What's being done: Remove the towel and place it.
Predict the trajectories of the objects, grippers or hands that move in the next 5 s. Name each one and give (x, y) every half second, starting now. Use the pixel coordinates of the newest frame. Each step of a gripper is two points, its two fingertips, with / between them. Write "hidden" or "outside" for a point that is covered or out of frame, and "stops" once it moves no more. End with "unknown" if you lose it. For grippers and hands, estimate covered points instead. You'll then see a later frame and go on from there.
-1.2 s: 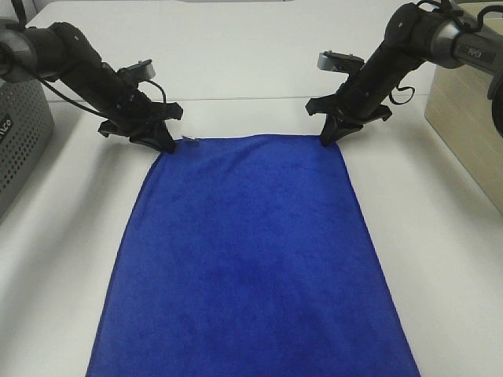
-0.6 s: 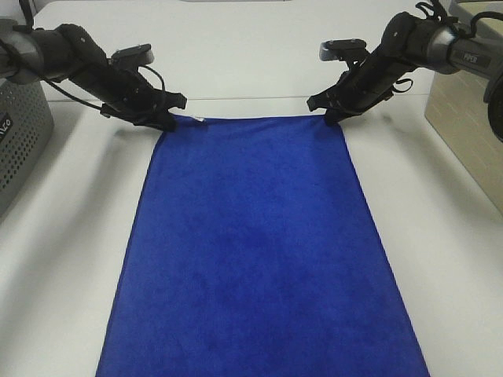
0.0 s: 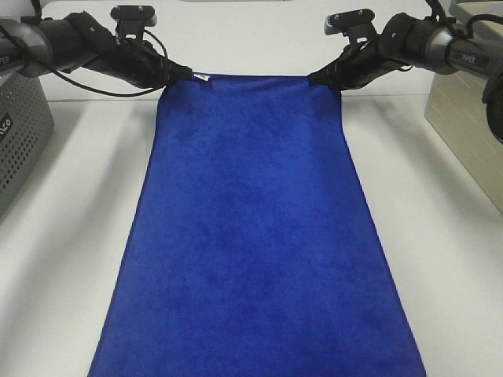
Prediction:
left gripper: (189, 78)/(192, 73) (191, 72)/(194, 67) (193, 83)/(196, 78) (193, 86)/(196, 81) (190, 88)/(194, 82) (180, 84)/(191, 78) (149, 71)/(178, 70) (123, 61)/(165, 64) outside outside outside
right gripper: (308, 78)/(311, 83) (308, 69)/(310, 74) (307, 72)/(310, 78) (306, 74)/(309, 80) (309, 79)/(313, 84) (316, 92)/(323, 102) (331, 83)/(352, 87) (343, 67)/(375, 62) outside outside outside

